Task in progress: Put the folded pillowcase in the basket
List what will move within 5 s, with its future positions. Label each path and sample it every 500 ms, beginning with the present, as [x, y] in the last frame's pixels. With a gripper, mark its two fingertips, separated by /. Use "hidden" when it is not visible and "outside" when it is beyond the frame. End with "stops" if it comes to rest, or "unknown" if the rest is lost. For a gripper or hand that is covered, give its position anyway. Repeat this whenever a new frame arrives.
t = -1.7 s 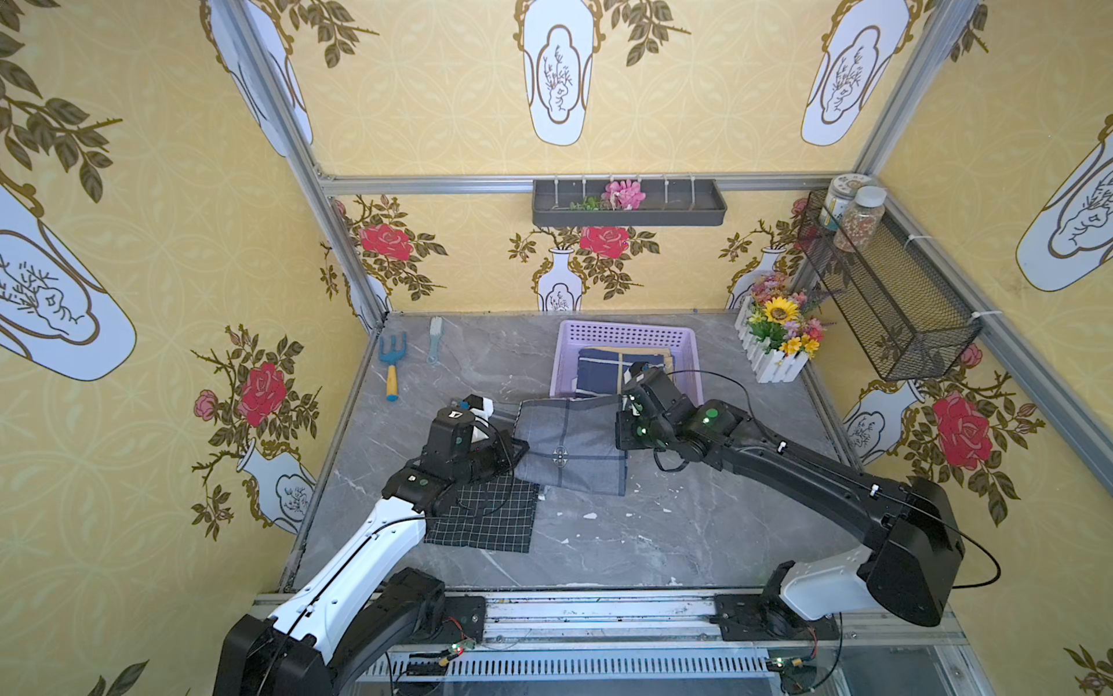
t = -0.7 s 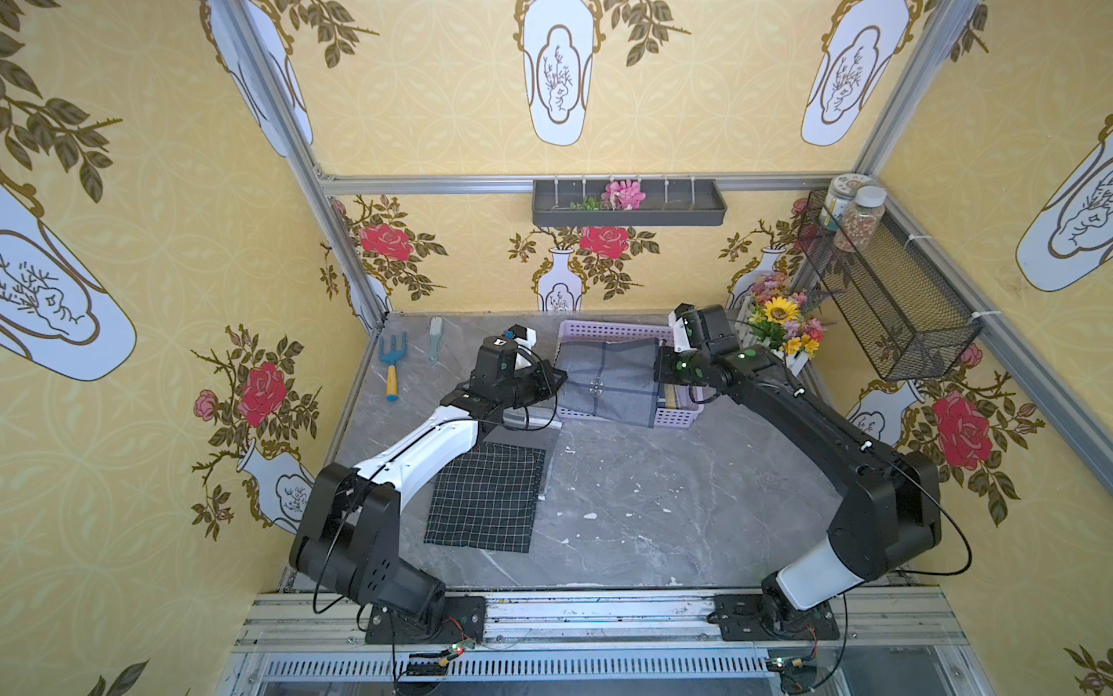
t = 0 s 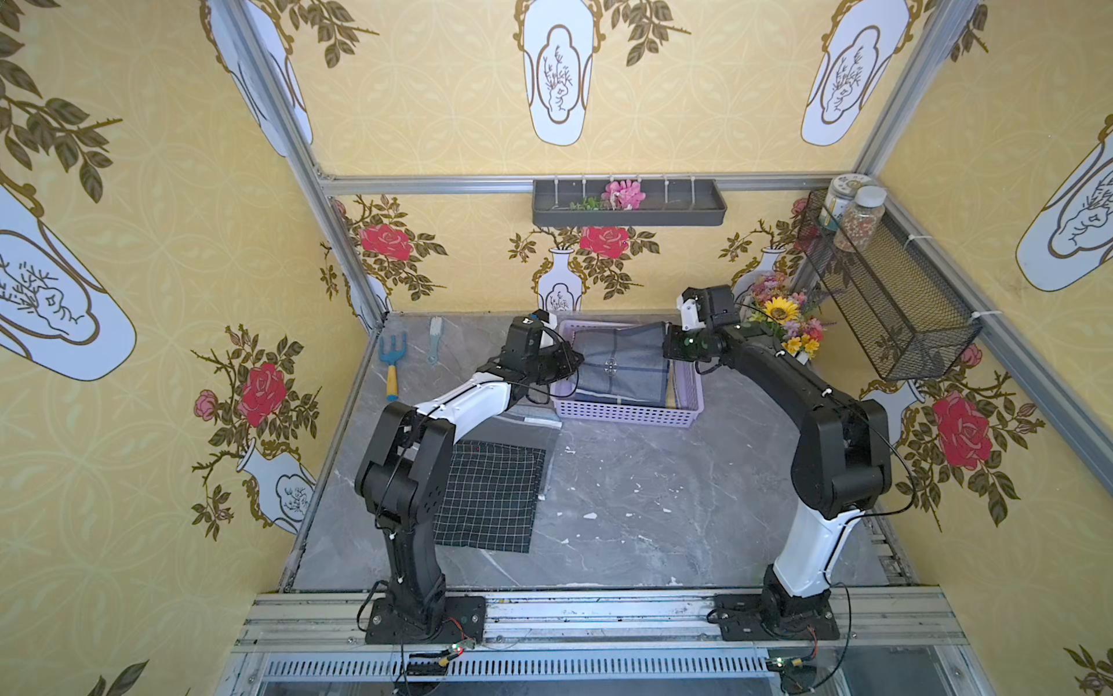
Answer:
black grid pillowcase: [487, 496] [487, 496] [487, 496] [487, 496] [487, 496] [492, 497] [515, 505] [562, 521] stops
plain grey pillowcase: [492, 454] [492, 454] [492, 454] [492, 454] [492, 454] [494, 455] [506, 461] [539, 477] stops
robot's left gripper: [584, 359]/[586, 358] [591, 359]/[593, 359] [576, 355]/[605, 341] [551, 362]/[584, 349] [527, 417]/[561, 405] [527, 467]/[563, 454] [555, 475]/[591, 466] [595, 481]/[632, 474] [578, 470]/[617, 462] [535, 504]/[573, 489] [517, 530]/[554, 510]
robot's right gripper: [665, 345]/[666, 345] [669, 349]/[671, 349] [658, 348]/[683, 353] [658, 353]/[691, 358] [621, 390]/[658, 388] [628, 407]/[666, 406] [637, 411]/[677, 411] [659, 423]/[701, 425] [646, 456]/[685, 452] [603, 509]/[636, 500] [596, 515]/[630, 508]

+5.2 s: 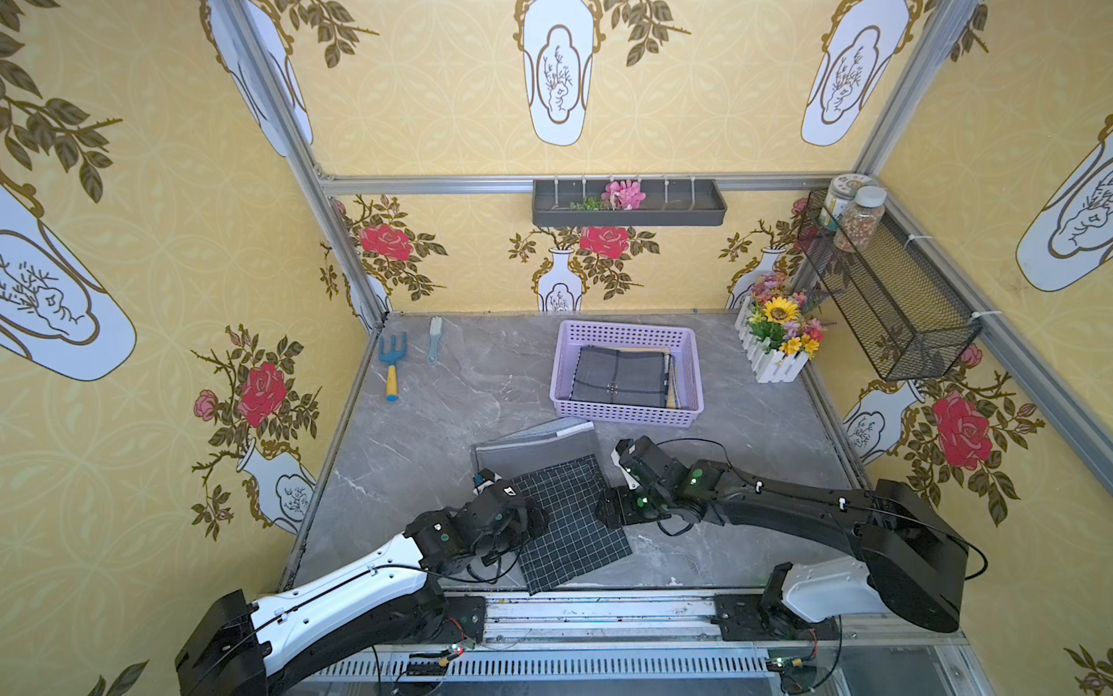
black grid pillowcase: [565, 522] [565, 522] [565, 522] [565, 522] [565, 522] [567, 522] [570, 514] [577, 486] [589, 447] [607, 401] [617, 365]
robot's left gripper: [515, 537]/[551, 516] [517, 542]/[547, 524] [523, 540]/[546, 525] [523, 540]/[540, 530] [525, 540]/[535, 534] [530, 537]/[531, 536] [534, 524]/[535, 523] [538, 498]/[539, 497] [549, 445]/[550, 444] [569, 385]/[570, 384] [586, 344]/[587, 343]
robot's right gripper: [597, 515]/[631, 508] [597, 515]/[631, 508] [599, 516]/[630, 511] [598, 518]/[620, 514] [601, 516]/[612, 514] [607, 516]/[608, 516] [609, 507]/[610, 506] [618, 481]/[619, 481] [631, 440]/[632, 440] [652, 399]/[653, 400] [666, 363]/[667, 363]

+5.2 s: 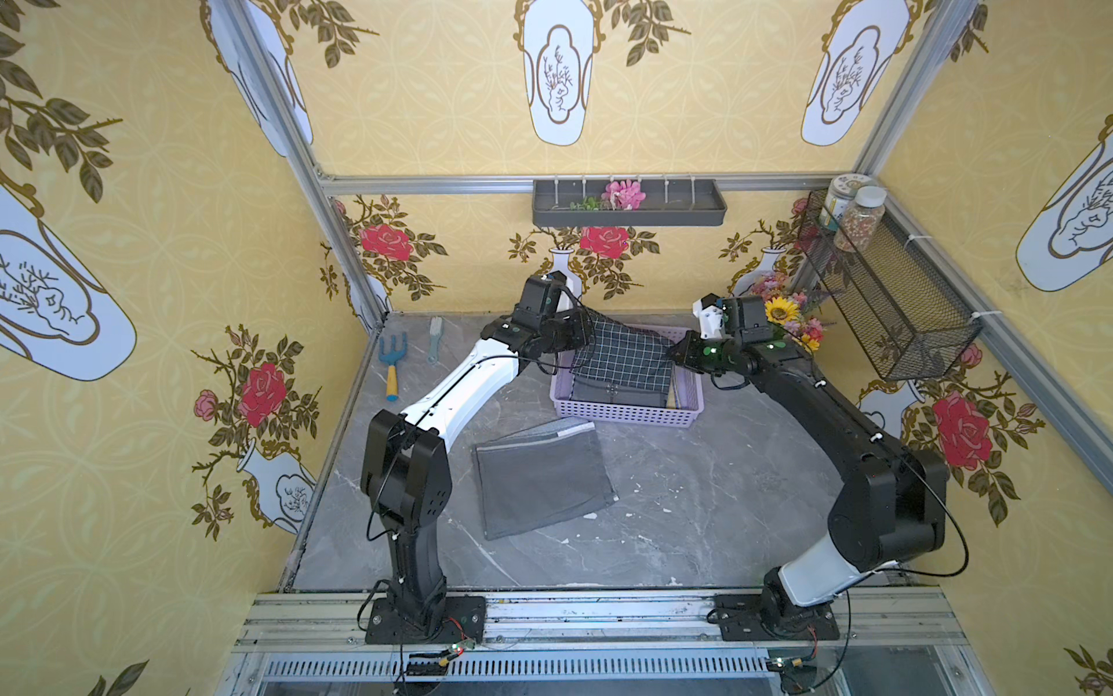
robot's left gripper: [591, 331]/[592, 331] [593, 323]/[594, 323] [593, 335]/[594, 335] [593, 336]/[594, 336] [593, 347]/[594, 346] [593, 354]/[594, 354] [579, 362]/[599, 353] [576, 348]/[599, 339] [597, 344]/[617, 334] [602, 354]/[621, 343] [592, 365]/[613, 354]
robot's right gripper: [668, 352]/[669, 353] [667, 341]/[668, 342] [665, 349]/[666, 349] [665, 348]/[666, 348] [664, 358]/[665, 358] [665, 366]/[666, 366] [664, 365]/[679, 372] [653, 359]/[670, 365] [637, 361]/[652, 368] stops

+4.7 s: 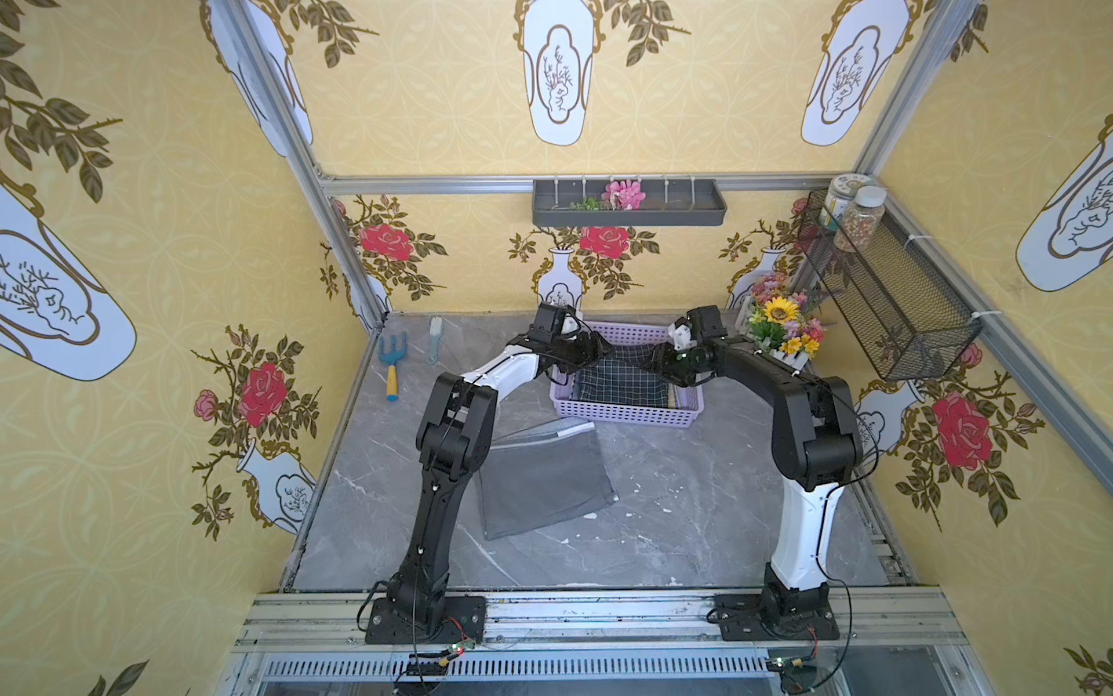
plain grey pillowcase: [541, 478] [541, 478] [541, 478] [541, 478] [541, 478] [541, 478] [541, 478] [542, 480] [546, 483] [555, 488] [575, 498]
robot's left gripper: [596, 360]/[616, 350] [591, 363]/[613, 352] [568, 354]/[598, 340] [512, 405]/[546, 390] [479, 460]/[514, 438] [473, 478]/[507, 453] [473, 484]/[507, 459] [474, 483]/[507, 458] [474, 483]/[507, 458] [482, 488]/[515, 465] [510, 493]/[537, 478]
robot's right gripper: [642, 365]/[658, 374] [644, 362]/[661, 370] [646, 363]/[664, 370] [618, 412]/[638, 413] [603, 455]/[626, 453] [598, 465]/[621, 463] [588, 467]/[610, 466] [575, 459]/[590, 458] [581, 461]/[583, 461] [602, 475]/[604, 475] [627, 489]/[629, 490]

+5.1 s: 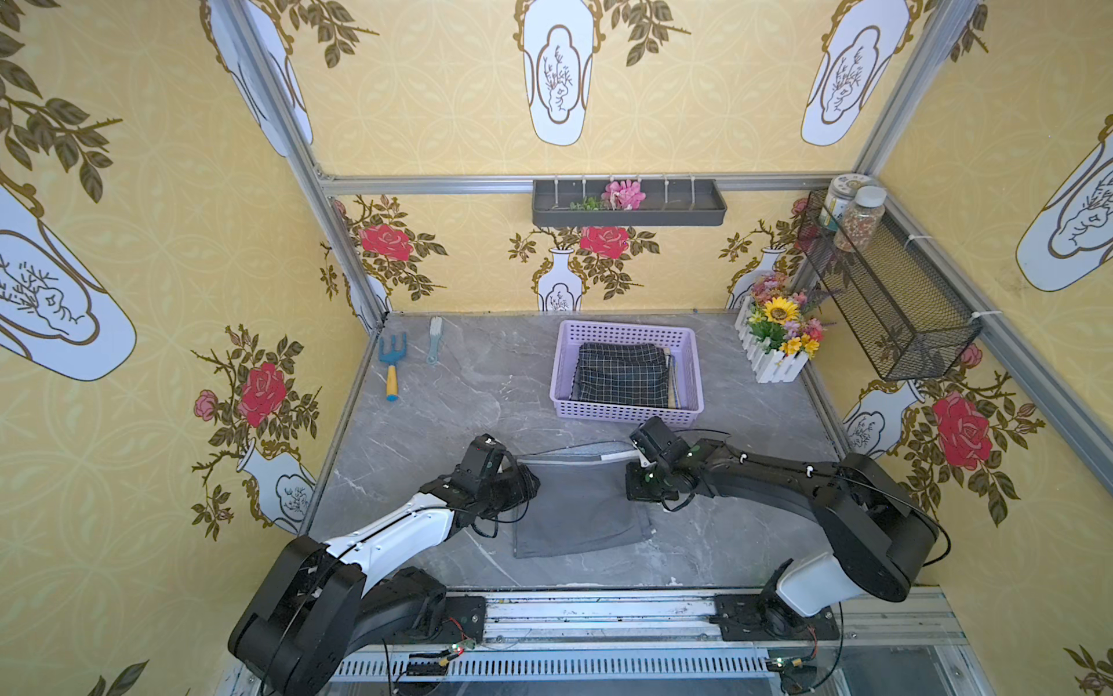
plain grey pillowcase: [579, 499] [581, 501] [584, 503] [583, 498] [583, 482] [589, 450] [612, 404] [626, 372] [627, 358] stops
robot's left gripper: [515, 496]/[541, 482] [525, 497]/[545, 489] [532, 500]/[534, 499] [531, 497]/[532, 496] [528, 477]/[530, 477] [531, 446]/[533, 445] [552, 387]/[554, 387] [578, 348]/[579, 348] stops
robot's right gripper: [628, 490]/[631, 490] [631, 490]/[633, 490] [631, 490]/[633, 491] [631, 489]/[633, 489] [631, 469]/[633, 469] [642, 440]/[644, 441] [661, 403]/[663, 404] [679, 378]/[682, 379] [682, 358]/[684, 359] [675, 354]/[677, 355] [672, 358]/[673, 359]

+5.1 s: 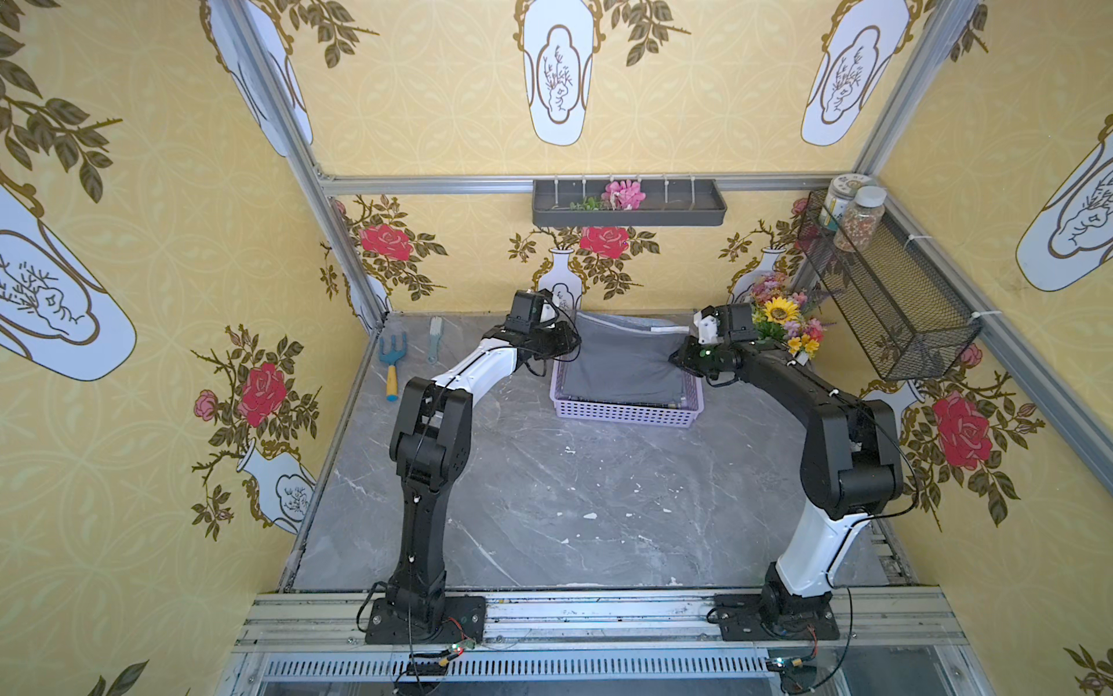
robot's left gripper: [576, 342]/[582, 340] [554, 329]/[585, 318] [524, 350]/[558, 341] [475, 380]/[515, 375] [456, 405]/[500, 402] [432, 420]/[478, 415] [414, 433]/[456, 424] [421, 426]/[462, 419] stops
robot's right gripper: [671, 357]/[674, 359] [670, 350]/[693, 360] [691, 353]/[725, 362] [725, 380]/[767, 387] [727, 405]/[771, 410] [716, 417]/[758, 415] [715, 418]/[756, 416] stops

